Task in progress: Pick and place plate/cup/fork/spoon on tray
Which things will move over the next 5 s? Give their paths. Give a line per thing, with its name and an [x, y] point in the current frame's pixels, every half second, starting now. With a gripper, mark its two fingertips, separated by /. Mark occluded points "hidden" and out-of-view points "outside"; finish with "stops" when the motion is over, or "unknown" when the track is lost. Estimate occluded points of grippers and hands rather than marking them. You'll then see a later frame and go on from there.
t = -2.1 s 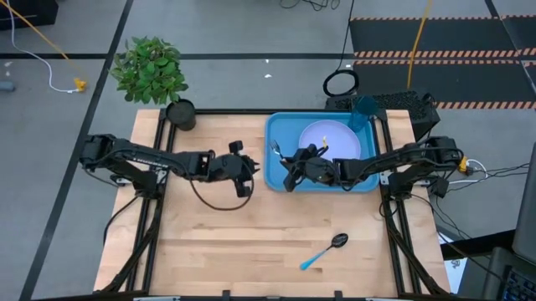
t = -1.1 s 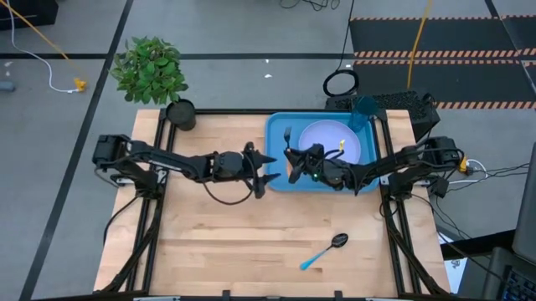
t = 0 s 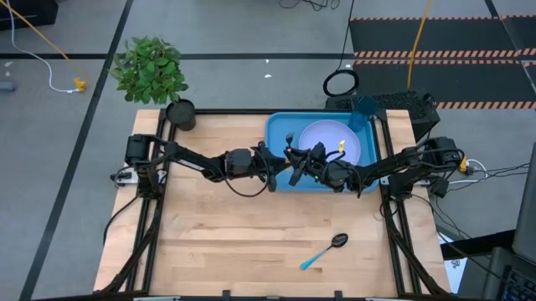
fork with orange handle: [289, 154] [291, 157] [290, 157] [287, 159] [287, 158] [292, 154] [296, 151] [297, 147] [298, 145] [298, 146] [294, 152]
robot's left gripper: [290, 162]/[291, 164] [292, 168]/[292, 171] [292, 168]/[292, 171] [291, 169]/[291, 172] [292, 162]/[292, 169] [290, 157]/[291, 167] [284, 140]/[291, 150] [282, 138]/[290, 147] [289, 142]/[293, 147] [285, 135]/[292, 144] [284, 141]/[291, 153]
robot's right gripper: [284, 151]/[285, 149] [283, 163]/[286, 157] [287, 170]/[290, 162] [287, 166]/[287, 166] [288, 163]/[288, 162] [293, 159]/[293, 158] [297, 155]/[298, 154] [297, 152]/[297, 151] [300, 149]/[301, 148] [302, 148]/[302, 147] [297, 154]/[298, 153]

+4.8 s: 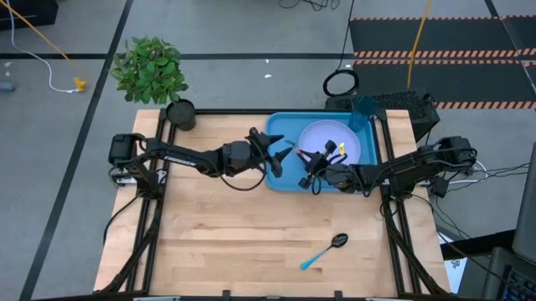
fork with orange handle: [296, 150] [291, 156] [292, 156] [293, 156] [290, 159] [289, 156] [285, 146] [283, 141] [283, 143] [288, 152] [291, 161]
robot's left gripper: [284, 136]/[292, 148] [288, 148]/[292, 157] [294, 152]/[295, 153] [293, 155]/[293, 156] [294, 157]/[294, 165] [296, 153]/[296, 153] [289, 140]/[289, 140] [283, 134]/[283, 134] [284, 138]/[284, 139] [289, 152]/[289, 152] [292, 163]/[292, 163]
robot's right gripper: [298, 153]/[298, 152] [293, 160]/[293, 159] [293, 158]/[294, 157] [292, 158]/[293, 158] [289, 161]/[289, 161] [289, 162]/[290, 159] [296, 163]/[299, 156] [292, 162]/[296, 152] [286, 163]/[290, 153] [284, 165]/[286, 155] [290, 174]/[287, 166]

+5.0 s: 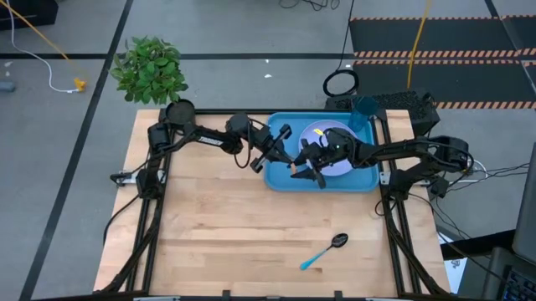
fork with orange handle: [291, 161] [286, 163] [287, 156] [299, 142] [312, 137] [314, 138] stops
robot's left gripper: [292, 163]/[292, 163] [288, 166]/[288, 166] [286, 144]/[282, 147] [295, 139]/[293, 143] [308, 134]/[310, 139] [311, 137]/[313, 142] [312, 133]/[315, 139] [314, 138]/[314, 139] [314, 139]/[315, 143] stops
robot's right gripper: [290, 174]/[287, 166] [290, 174]/[289, 172] [290, 168]/[289, 165] [299, 152]/[300, 149] [308, 144]/[310, 141] [309, 145]/[310, 142] [308, 145]/[310, 142] [308, 145]/[310, 142] [307, 147]/[309, 145] stops

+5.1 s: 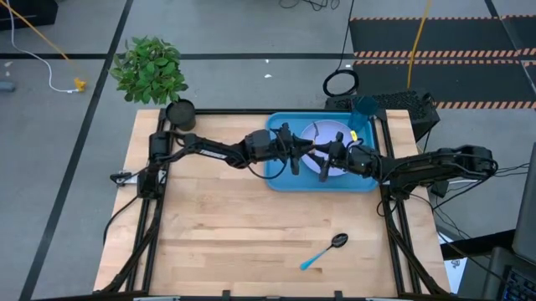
fork with orange handle: [314, 140] [309, 140] [298, 140] [294, 142] [292, 142] [292, 147] [292, 154] [290, 151] stops
robot's left gripper: [315, 143]/[316, 145] [312, 135]/[313, 137] [297, 136]/[299, 137] [291, 147]/[293, 147] [291, 141]/[294, 141] [290, 149]/[293, 150] [291, 156]/[293, 156] [286, 154]/[289, 154] stops
robot's right gripper: [306, 152]/[309, 146] [310, 148]/[315, 135] [318, 143]/[324, 131] [320, 139]/[327, 127] [319, 147]/[324, 133] stops

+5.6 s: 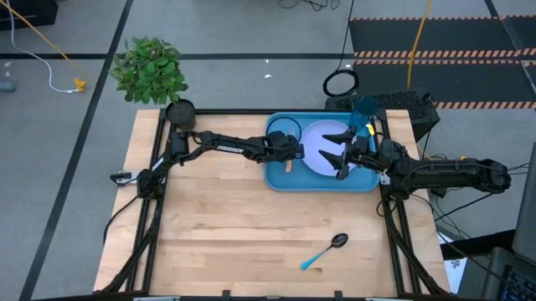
robot's left gripper: [288, 153]/[291, 152] [288, 153]/[292, 153] [287, 152]/[294, 152] [286, 153]/[289, 155] [281, 165]/[281, 166] [282, 161]/[282, 161] [285, 166]/[285, 167] [287, 168]/[287, 168] [288, 166]/[288, 166] [288, 145]/[288, 146] [285, 139]/[285, 141]
robot's right gripper: [320, 149]/[323, 135] [320, 149]/[323, 135] [319, 150]/[323, 136] [318, 158]/[320, 144] [316, 165]/[318, 150] [316, 165]/[317, 151] [316, 160]/[319, 146] stops

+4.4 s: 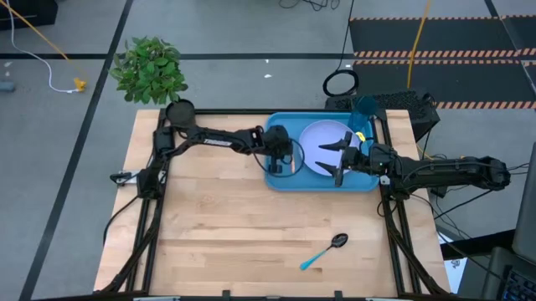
robot's left gripper: [287, 151]/[287, 152] [285, 138]/[285, 140] [284, 152]/[284, 154] [272, 156]/[272, 158] [257, 168]/[258, 170] [256, 183]/[256, 185] [257, 188]/[258, 190] [258, 190]/[258, 192] [258, 190]/[258, 192] [258, 189]/[258, 192] [251, 177]/[251, 179]
robot's right gripper: [316, 160]/[319, 146] [316, 158]/[320, 144] [319, 145]/[327, 133] [303, 166]/[309, 155] [287, 172]/[295, 163] [286, 173]/[296, 167] [289, 167]/[296, 164] [291, 167]/[293, 166] [291, 166]/[291, 166] [279, 165]/[279, 165] [273, 146]/[273, 146]

